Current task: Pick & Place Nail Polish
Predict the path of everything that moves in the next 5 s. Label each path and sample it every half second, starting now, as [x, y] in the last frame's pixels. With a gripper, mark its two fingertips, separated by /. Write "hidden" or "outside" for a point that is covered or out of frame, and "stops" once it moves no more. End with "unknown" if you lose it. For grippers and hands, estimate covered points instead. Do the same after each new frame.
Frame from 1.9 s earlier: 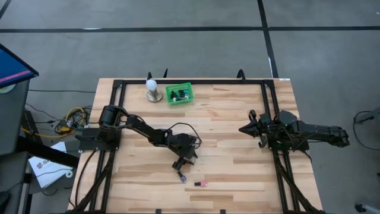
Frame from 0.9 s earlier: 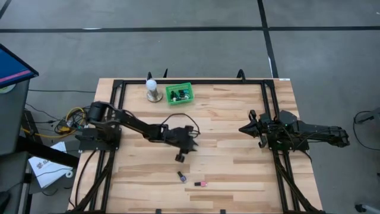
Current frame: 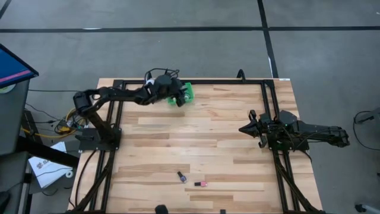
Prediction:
blue-purple nail polish bottle: [182, 177] [182, 177] [182, 177] [182, 177] [182, 177] [182, 177] [182, 177] [182, 176] [182, 170] [183, 142] [183, 114]
robot's left gripper: [186, 85]/[188, 89] [185, 92]/[187, 94] [184, 91]/[186, 94] [192, 98]/[194, 108] [191, 145]/[185, 157] [187, 176]/[180, 185] [188, 177]/[181, 186] [183, 177]/[181, 182] [186, 167]/[185, 171] [189, 106]/[191, 110] [184, 87]/[186, 90]

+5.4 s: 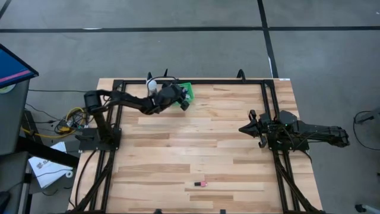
pink nail polish bottle: [201, 184] [201, 184] [201, 184] [201, 184] [201, 184] [201, 185] [200, 188] [201, 189] [200, 179] [192, 147] [178, 95]
robot's left gripper: [185, 88]/[187, 91] [182, 88]/[185, 91] [182, 90]/[186, 94] [191, 94]/[196, 103] [194, 138]/[196, 151] [207, 166]/[208, 179] [205, 180]/[206, 193] [202, 181]/[203, 191] [201, 182]/[202, 186] [196, 146]/[197, 150] [179, 94]/[182, 97]

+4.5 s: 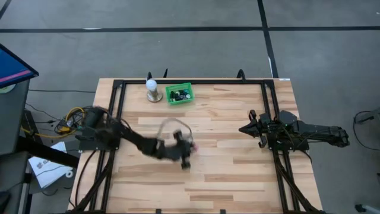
pink nail polish bottle: [192, 147] [178, 95] [175, 93] stops
robot's left gripper: [196, 146]/[197, 150] [179, 94]/[182, 97] [176, 91]/[178, 94] [175, 93]/[177, 95] [173, 86]/[181, 92] [155, 81]/[156, 81] [142, 101]/[142, 101] [147, 119]/[147, 119] [148, 129]/[148, 129] [148, 145]/[148, 145] [150, 143]/[150, 143]

